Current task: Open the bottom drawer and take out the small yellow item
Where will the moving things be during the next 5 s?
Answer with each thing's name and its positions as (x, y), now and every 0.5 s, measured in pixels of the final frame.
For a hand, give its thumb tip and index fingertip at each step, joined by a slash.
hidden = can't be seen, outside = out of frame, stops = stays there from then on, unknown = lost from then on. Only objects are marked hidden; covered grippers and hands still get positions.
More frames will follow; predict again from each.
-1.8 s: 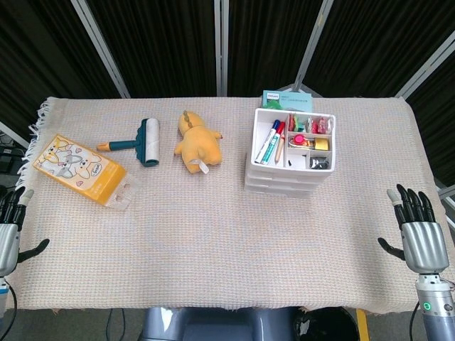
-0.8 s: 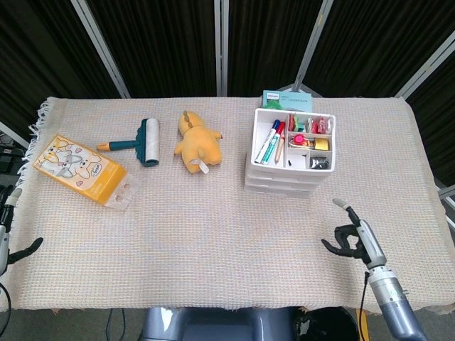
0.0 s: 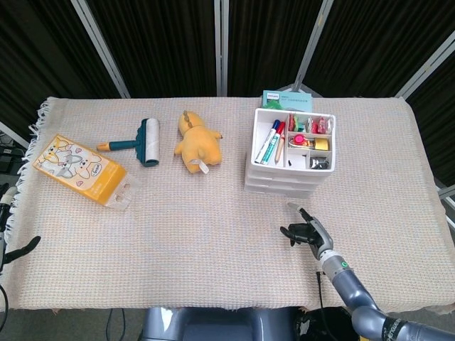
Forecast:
right robot hand: (282, 228)/(289, 204) (269, 222)/(272, 204) (264, 213)/(268, 198) (264, 207)/(269, 193) (268, 201)/(270, 192) (268, 203)/(268, 194) (269, 210)/(269, 200) (265, 223)/(265, 209) (272, 235)/(274, 210) (289, 226)/(302, 197) (289, 224)/(301, 199)

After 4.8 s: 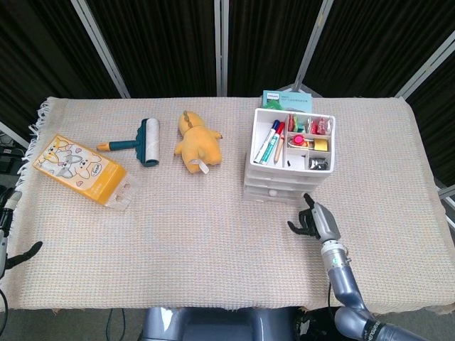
clear plastic bottom drawer: (278, 185) (277, 191) (276, 204) (279, 210) (279, 212) (279, 212) (279, 211) (280, 210) stops
small yellow block: hidden (282, 188) (282, 201) (284, 206) (284, 207) (284, 207) (284, 207) (284, 205) (285, 202) stops
right robot hand: (289, 222)/(302, 196) (289, 226)/(298, 205) (290, 242)/(298, 220) (293, 250)/(302, 225) (291, 253)/(301, 221) (288, 251)/(292, 211) (286, 246)/(289, 207) (285, 243)/(288, 206) (287, 239)/(289, 205) (291, 229)/(290, 202) (290, 221)/(289, 200)

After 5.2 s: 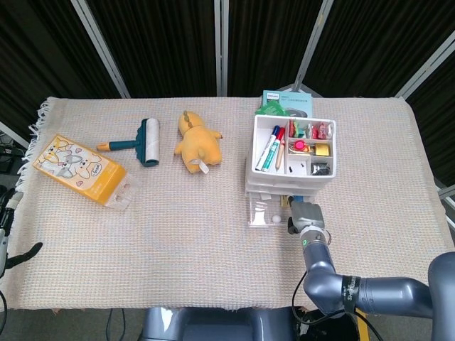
small yellow block: (286, 200) (286, 201) (285, 203) (284, 204) (284, 204) (284, 204) (284, 205) (286, 208) stops
right robot hand: (290, 219)/(289, 199) (289, 221)/(287, 201) (288, 224)/(287, 204) (287, 225)/(285, 207) (287, 224)/(285, 206) (288, 224)/(286, 204) (288, 224)/(286, 205) (287, 225)/(285, 209) (286, 226)/(283, 211) (288, 229)/(287, 208) (290, 224)/(291, 202)

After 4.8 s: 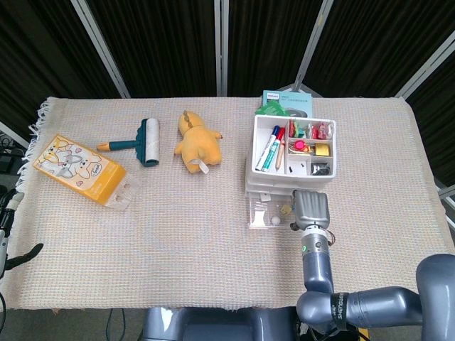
small yellow block: (287, 210) (286, 210) (286, 210) (286, 210) (286, 210) (286, 210) (286, 210) (287, 210) (285, 211) (287, 210) (305, 205)
right robot hand: (292, 225)/(293, 202) (287, 223)/(289, 202) (284, 218)/(286, 204) (284, 219)/(287, 204) (282, 220)/(285, 204) (283, 219)/(285, 204) (283, 218)/(286, 205) (285, 215)/(286, 206) (285, 215)/(285, 207) (285, 215)/(286, 206) (305, 209)/(306, 200)

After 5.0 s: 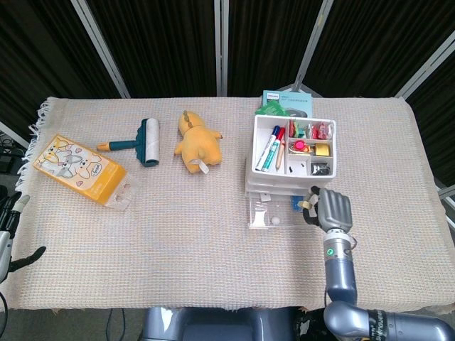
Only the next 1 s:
small yellow block: (305, 205) (346, 208) (354, 213)
right robot hand: (305, 209)/(306, 200) (346, 212)/(348, 204) (358, 222)/(362, 208)

